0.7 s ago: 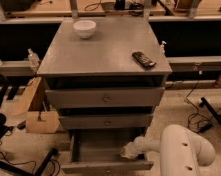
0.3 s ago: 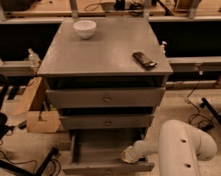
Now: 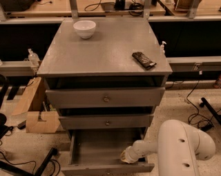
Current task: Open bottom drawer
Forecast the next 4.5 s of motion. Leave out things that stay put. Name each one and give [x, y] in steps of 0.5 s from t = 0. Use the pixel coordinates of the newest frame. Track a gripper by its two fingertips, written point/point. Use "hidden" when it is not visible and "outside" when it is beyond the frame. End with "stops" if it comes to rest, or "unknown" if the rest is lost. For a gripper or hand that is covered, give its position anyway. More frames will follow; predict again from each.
white robot gripper: [121, 156]/[121, 159] [121, 156]/[121, 159] [121, 156]/[121, 159] [121, 156]/[121, 159] [121, 156]/[121, 159] [121, 156]/[121, 159] [121, 156]/[121, 159] [122, 146]/[121, 161] stops

